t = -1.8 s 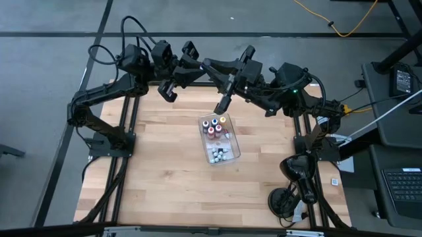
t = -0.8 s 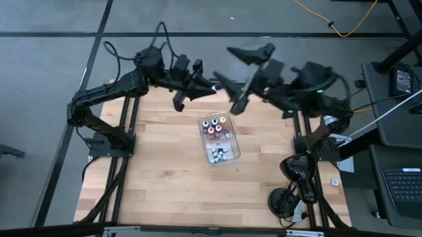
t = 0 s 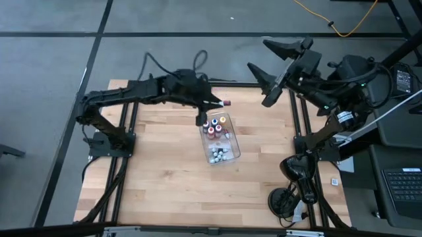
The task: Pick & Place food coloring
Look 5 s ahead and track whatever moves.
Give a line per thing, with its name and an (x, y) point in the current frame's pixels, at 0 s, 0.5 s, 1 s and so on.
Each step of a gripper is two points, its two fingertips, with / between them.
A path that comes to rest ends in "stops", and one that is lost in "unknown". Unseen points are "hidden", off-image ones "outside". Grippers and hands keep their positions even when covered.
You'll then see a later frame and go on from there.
small food coloring bottle: (224, 103) (226, 118) hidden hidden hidden hidden hidden hidden hidden hidden hidden
robot's left gripper: (222, 102)/(222, 105) (224, 117)/(223, 120) (226, 128)/(224, 130) (222, 132)/(220, 133) (219, 139)/(216, 140) (218, 140)/(216, 141) (217, 140)/(215, 141) (217, 143)/(214, 144) (219, 142)/(213, 144) (222, 139)/(215, 143) (220, 134)/(214, 149)
robot's right gripper: (249, 62)/(264, 41) (256, 62)/(271, 41) (264, 61)/(278, 41) (262, 66)/(275, 47) (260, 71)/(273, 51) (259, 75)/(271, 56) (258, 79)/(269, 59) stops

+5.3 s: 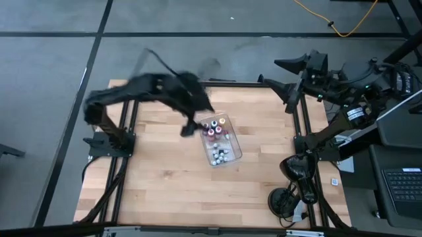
robot's left gripper: (215, 115)/(211, 132) (177, 61)/(178, 80) (155, 68)/(157, 85) (159, 78)/(163, 92) (150, 91)/(152, 103) (147, 95)/(151, 106) (158, 104)/(161, 116) (161, 105)/(165, 116) (163, 109)/(167, 120) (165, 113)/(168, 124) (165, 113)/(168, 124)
robot's right gripper: (264, 80)/(274, 62) (284, 75)/(297, 61) (288, 80)/(302, 66) (251, 107)/(257, 90) (243, 114)/(251, 104) (239, 127)/(244, 115) (241, 129)/(244, 117) (241, 137)/(241, 123) (246, 138)/(245, 125) (250, 143)/(249, 130) (258, 138)/(257, 125)

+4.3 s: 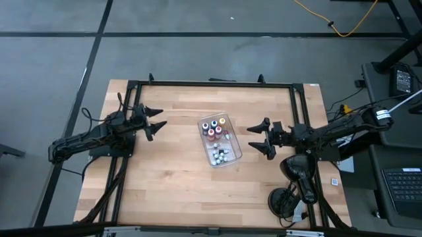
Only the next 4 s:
robot's right gripper: (248, 142)/(247, 129) (256, 140)/(255, 127) (263, 133)/(263, 120) (268, 129)/(269, 117) (267, 121)/(273, 112) stops

